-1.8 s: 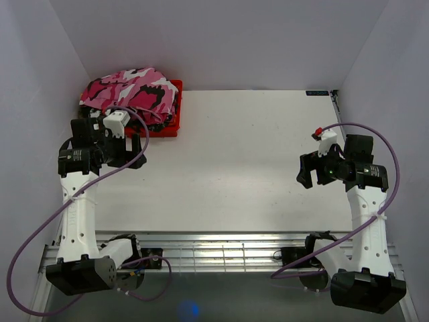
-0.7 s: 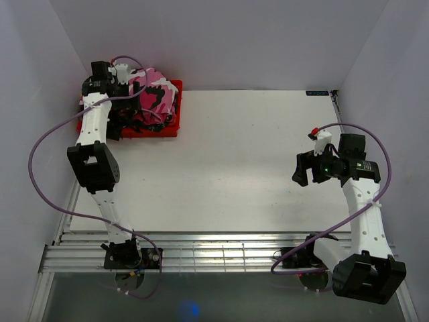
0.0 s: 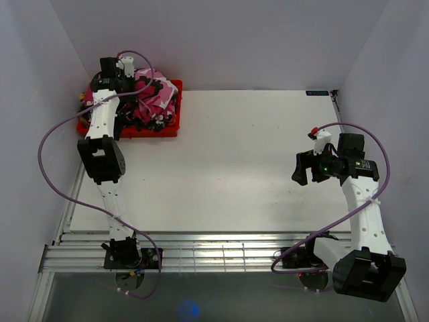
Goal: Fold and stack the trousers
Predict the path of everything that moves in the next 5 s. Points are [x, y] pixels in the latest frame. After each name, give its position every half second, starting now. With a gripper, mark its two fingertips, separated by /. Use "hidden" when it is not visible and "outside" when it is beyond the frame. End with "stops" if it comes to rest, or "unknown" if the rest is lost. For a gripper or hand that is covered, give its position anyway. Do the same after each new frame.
pink camouflage trousers: [134, 95] [133, 82] [222, 102] [265, 158] [268, 161] [266, 153] [264, 147] [263, 146] [262, 144] [258, 140] [255, 153]
robot's left gripper: [136, 97]/[136, 97] [127, 46]/[128, 46] [210, 42]/[210, 43] [233, 130]/[242, 135] [194, 109]/[211, 117] [200, 144]/[213, 150] [192, 151]/[206, 158] [214, 180]/[226, 189] [219, 172]/[226, 177] [215, 164]/[215, 164] [159, 156]/[159, 156]
robot's right gripper: [293, 177]/[311, 171] [291, 175]/[309, 168] [285, 156]/[302, 144] [296, 169]/[313, 156] [298, 191]/[316, 182] [318, 164]/[319, 164] [300, 152]/[315, 135] [285, 202]/[295, 185] [286, 186]/[296, 176] [294, 168]/[294, 168] [330, 170]/[330, 170]

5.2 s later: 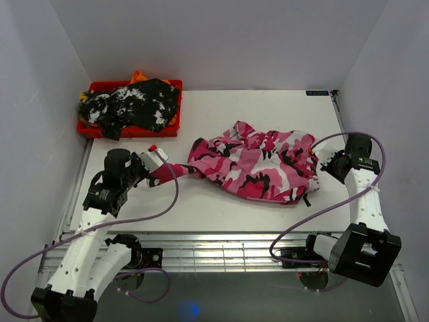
pink camouflage trousers: [253, 166] [241, 169] [239, 170] [238, 170] [238, 168] [244, 169] [241, 174] stops
robot's left gripper: [139, 164]/[139, 164] [135, 175]/[135, 175] [153, 159]/[164, 168] [169, 161]/[179, 164] [183, 151]/[183, 151] [214, 159]/[214, 159] [214, 207]/[213, 216] [205, 159]/[211, 173] [216, 159]/[225, 166] [216, 162]/[216, 162] [209, 151]/[215, 155]
robot's right gripper: [341, 174]/[341, 174] [315, 181]/[323, 167] [275, 209]/[278, 193] [282, 206]/[282, 204] [283, 205]/[283, 204] [288, 200]/[289, 199] [293, 199]/[293, 198] [296, 199]/[296, 198] stops

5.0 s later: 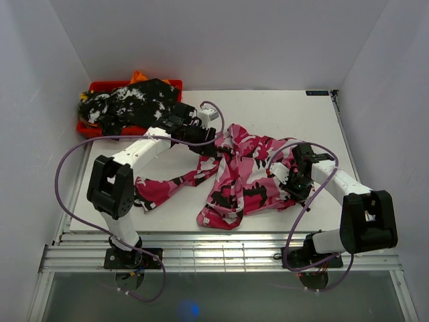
pink camouflage trousers: [241, 174] [241, 174] [241, 174] [241, 175] [241, 177] [243, 179] [240, 184] [240, 184] [240, 184] [245, 182] [244, 184]
robot's left gripper: [210, 152]/[216, 155] [219, 160]/[226, 162] [224, 160]/[224, 160] [188, 153]/[188, 153] [141, 185]/[141, 185] [119, 202]/[119, 202] [116, 146]/[128, 152] [138, 172]/[145, 179] [140, 174]/[140, 174] [113, 132]/[113, 132] [121, 166]/[125, 172]
robot's right gripper: [297, 199]/[297, 198] [297, 199]/[297, 198] [297, 200]/[297, 199] [303, 199]/[303, 198] [313, 200]/[313, 199] [321, 202]/[322, 201] [325, 200]/[326, 199] [325, 200]/[326, 199] [328, 203]/[328, 202] [327, 210]/[332, 203] [313, 174]/[325, 162]

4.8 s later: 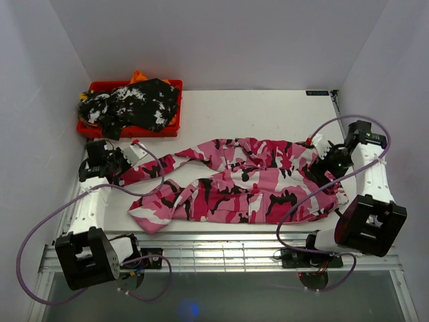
pink camouflage trousers: [244, 184] [244, 184] [244, 184] [244, 184] [243, 184] [242, 185] [240, 186] [244, 184] [245, 184] [245, 181] [252, 188]
robot's left gripper: [122, 164]/[122, 164] [115, 152]/[128, 164] [121, 143]/[135, 153] [121, 141]/[136, 151] [122, 146]/[137, 155] [123, 146]/[138, 154] [124, 149]/[139, 157] [116, 153]/[130, 159] [123, 165]/[133, 169] [113, 144]/[113, 144] [121, 180]/[121, 180]
robot's right gripper: [319, 187]/[330, 170] [313, 169]/[327, 163] [319, 148]/[338, 144] [315, 157]/[315, 157] [298, 208]/[304, 188] [296, 174]/[310, 161] [295, 178]/[299, 175] [324, 146]/[324, 146] [325, 155]/[325, 155] [330, 151]/[330, 151] [347, 164]/[347, 164]

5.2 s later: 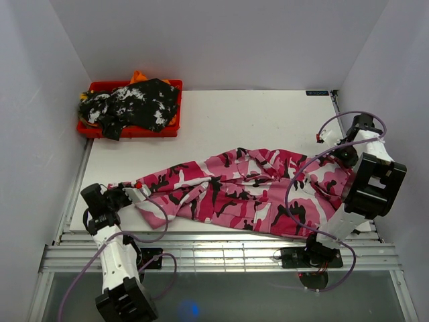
pink camouflage trousers: [256, 193] [253, 191] [249, 191] [252, 191] [255, 194] [256, 195] [258, 189] [261, 182] [261, 186] [260, 196] [260, 195]
robot's left gripper: [123, 186]/[123, 186] [105, 150]/[105, 150] [131, 127]/[131, 127] [187, 128]/[187, 128] [206, 167]/[206, 167] [206, 171]/[206, 171] [191, 131]/[193, 148] [197, 137]/[204, 157] [212, 133]/[223, 134] [230, 159]/[242, 156] [246, 148]/[246, 148]
robot's right gripper: [347, 167]/[347, 167] [338, 169]/[348, 157] [292, 142]/[302, 129] [260, 132]/[266, 120] [231, 151]/[227, 131] [204, 154]/[202, 146] [272, 70]/[272, 70] [309, 39]/[310, 39] [299, 93]/[300, 92] [280, 154]/[280, 153] [270, 172]/[280, 150]

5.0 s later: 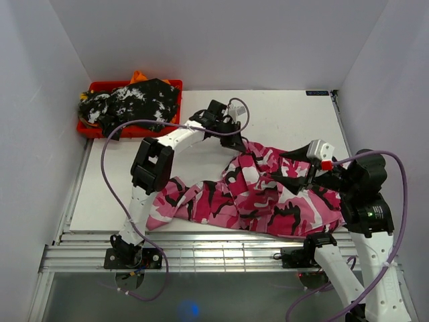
robot's left gripper: [245, 151]/[245, 151] [248, 182]/[248, 182] [227, 217]/[226, 218] [228, 214]/[226, 216] [241, 173]/[238, 189] [212, 148]/[217, 161] [218, 178]/[219, 182] [216, 170]/[219, 180] [221, 173]/[222, 180] [224, 175]/[224, 175] [224, 156]/[226, 163]
robot's right gripper: [270, 173]/[278, 153] [299, 141]/[319, 124] [308, 150]/[319, 141] [285, 164]/[290, 151] [291, 167]/[291, 167] [294, 153]/[295, 153] [304, 153]/[305, 153] [309, 149]/[309, 148] [313, 145]/[314, 145] [318, 138]/[318, 138] [318, 138]/[319, 137]

